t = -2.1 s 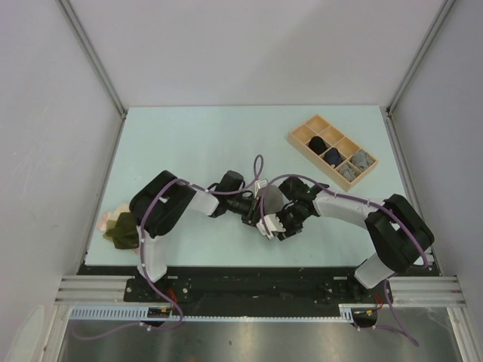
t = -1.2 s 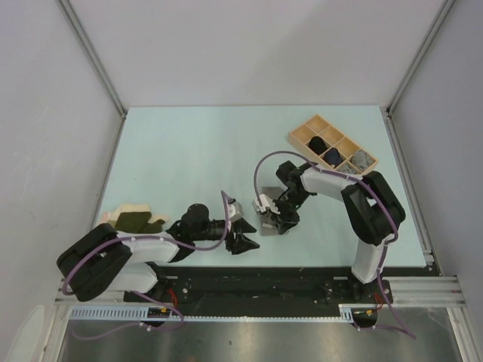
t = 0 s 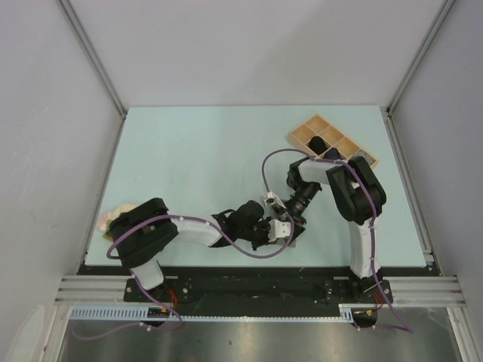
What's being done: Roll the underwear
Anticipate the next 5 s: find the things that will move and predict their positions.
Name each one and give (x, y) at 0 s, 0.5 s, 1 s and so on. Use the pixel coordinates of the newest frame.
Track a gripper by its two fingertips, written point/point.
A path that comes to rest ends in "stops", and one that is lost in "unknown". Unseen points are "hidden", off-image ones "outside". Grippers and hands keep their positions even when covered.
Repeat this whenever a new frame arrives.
grey underwear: (281, 224) (283, 223) (283, 220) (283, 218) (282, 217) (283, 221) (286, 231) (289, 234) (291, 234) (293, 232) (295, 230)
robot's left gripper: (276, 242)/(276, 242) (278, 240)/(278, 240) (278, 238)/(278, 239) (278, 238)/(278, 238) (274, 235)/(276, 238) (250, 227)/(256, 235) (270, 230)/(273, 248) (277, 235)/(278, 251) (282, 246)/(282, 247) (285, 244)/(285, 245) (286, 242)/(286, 243)
robot's right gripper: (287, 243)/(284, 239) (304, 209)/(302, 201) (292, 242)/(287, 230) (289, 242)/(283, 231) (285, 236)/(282, 230) (284, 236)/(282, 233) (287, 244)/(286, 242) (289, 246)/(288, 245) (292, 245)/(288, 241) (305, 219)/(304, 209) (304, 240)/(299, 227)

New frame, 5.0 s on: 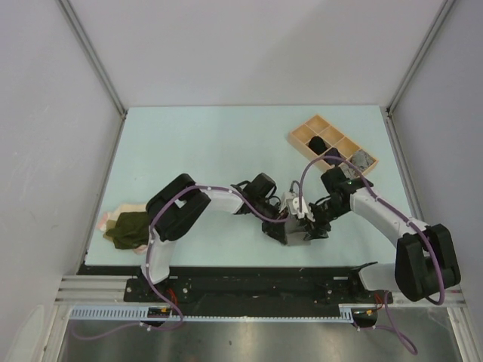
robot's left gripper: (286, 242)/(286, 243) (285, 241)/(285, 242) (272, 232)/(275, 238) (262, 229)/(265, 242) (287, 226)/(287, 243) (289, 236)/(288, 245) (290, 240)/(290, 241) stops
robot's right gripper: (304, 240)/(299, 227) (303, 248)/(297, 235) (300, 240)/(298, 234) (300, 242)/(298, 238) (301, 244)/(300, 241) (302, 245)/(300, 242) (306, 234)/(304, 226) (316, 216)/(317, 204) (310, 232)/(307, 215) (302, 236)/(298, 219) (301, 238)/(298, 221)

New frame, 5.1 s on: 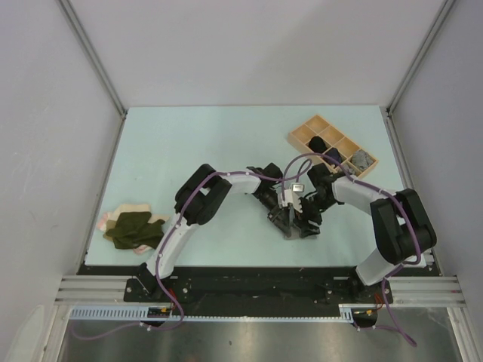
grey underwear: (301, 232) (300, 232) (300, 230) (315, 215) (334, 196) (349, 177) (356, 157) (352, 136) (349, 136) (346, 142) (347, 145)
robot's left gripper: (289, 237)/(290, 237) (288, 236)/(288, 236) (268, 210)/(271, 212) (271, 196)/(274, 198) (284, 170)/(295, 168) (293, 156)/(306, 150) (288, 143)/(306, 139) (279, 125)/(297, 121) (280, 133)/(297, 128) (282, 129)/(299, 123) (282, 135)/(298, 129)
robot's right gripper: (300, 237)/(298, 221) (299, 234)/(298, 229) (300, 233)/(299, 229) (305, 223)/(305, 219) (328, 199)/(330, 195) (349, 186)/(352, 183) (356, 157)/(360, 156) (348, 136)/(353, 135) (346, 142)/(351, 142) (346, 146)/(350, 146) (345, 148)/(350, 148)

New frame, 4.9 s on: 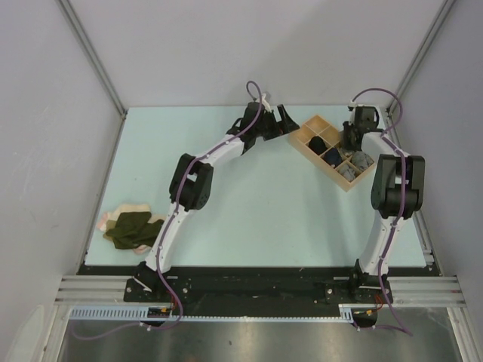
robot's left gripper: (282, 133)/(298, 127) (279, 142)/(296, 136) (280, 137)/(296, 132) (279, 140)/(296, 135) stops

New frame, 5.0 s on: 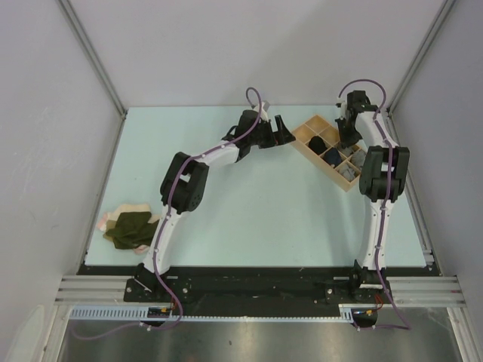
robot's left gripper: (279, 142)/(295, 139) (278, 143)/(294, 139) (277, 140)/(294, 137) (277, 141)/(293, 138) (277, 141)/(294, 138) (277, 141)/(293, 139) (278, 141)/(294, 139) (278, 141)/(294, 139) (279, 141)/(294, 139) (278, 142)/(294, 140) (275, 127)/(292, 129)

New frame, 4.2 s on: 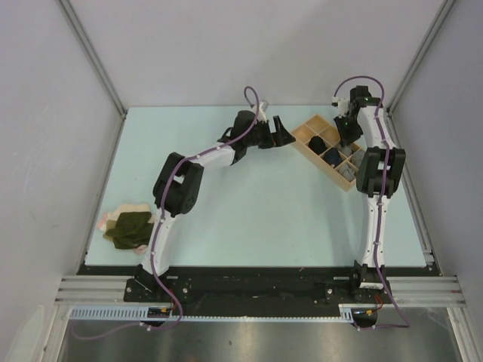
robot's left gripper: (279, 142)/(294, 139) (277, 133)/(293, 133) (270, 128)/(287, 131) (268, 138)/(284, 142) stops
robot's right gripper: (342, 147)/(345, 147) (341, 149)/(349, 147) (342, 147)/(351, 145) (344, 152)/(347, 151) (346, 151)/(346, 151) (345, 152)/(345, 152) (345, 152)/(345, 152) (345, 154)/(346, 154) (340, 150)/(350, 149) (348, 136)/(349, 135) (343, 145)/(344, 145)

